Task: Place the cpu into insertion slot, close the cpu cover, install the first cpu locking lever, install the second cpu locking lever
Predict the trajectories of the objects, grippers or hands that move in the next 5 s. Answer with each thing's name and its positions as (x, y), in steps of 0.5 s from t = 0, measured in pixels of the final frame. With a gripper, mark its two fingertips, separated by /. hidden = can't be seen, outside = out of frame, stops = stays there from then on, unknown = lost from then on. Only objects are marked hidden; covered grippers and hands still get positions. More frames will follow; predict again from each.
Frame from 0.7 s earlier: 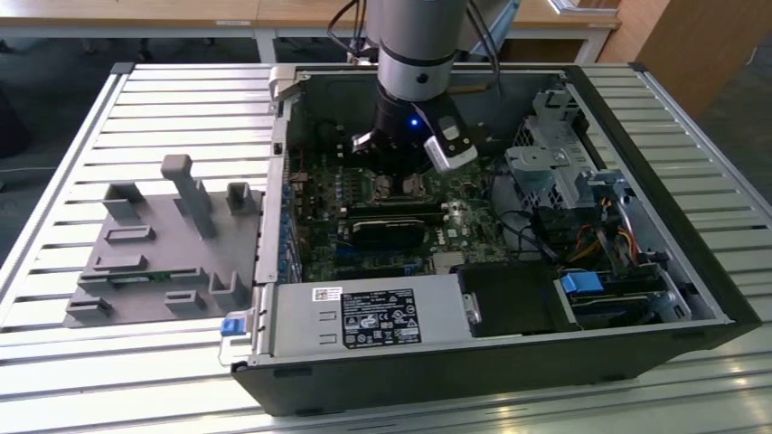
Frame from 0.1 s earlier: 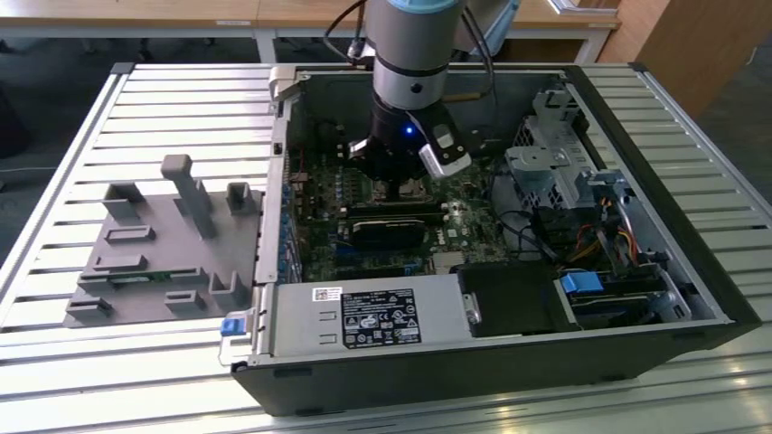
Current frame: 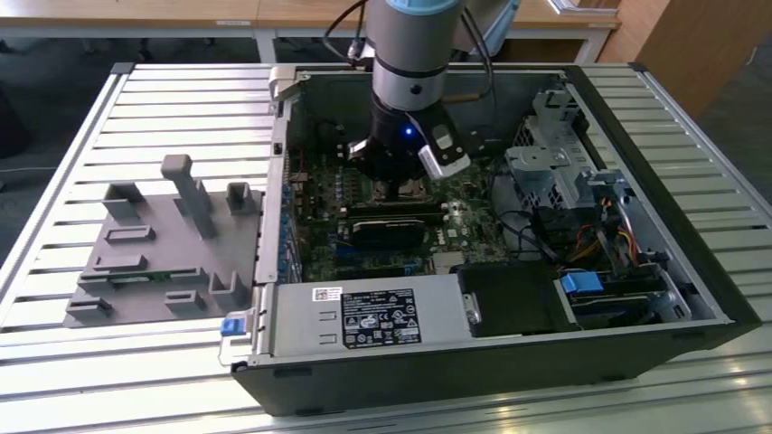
gripper: (400, 216)/(399, 216) (397, 218)/(397, 218) (397, 219)/(397, 219) (394, 219)/(394, 219) (392, 220)/(391, 220) (390, 222)/(389, 222) (388, 223)/(388, 223) (386, 220)/(385, 221) stops

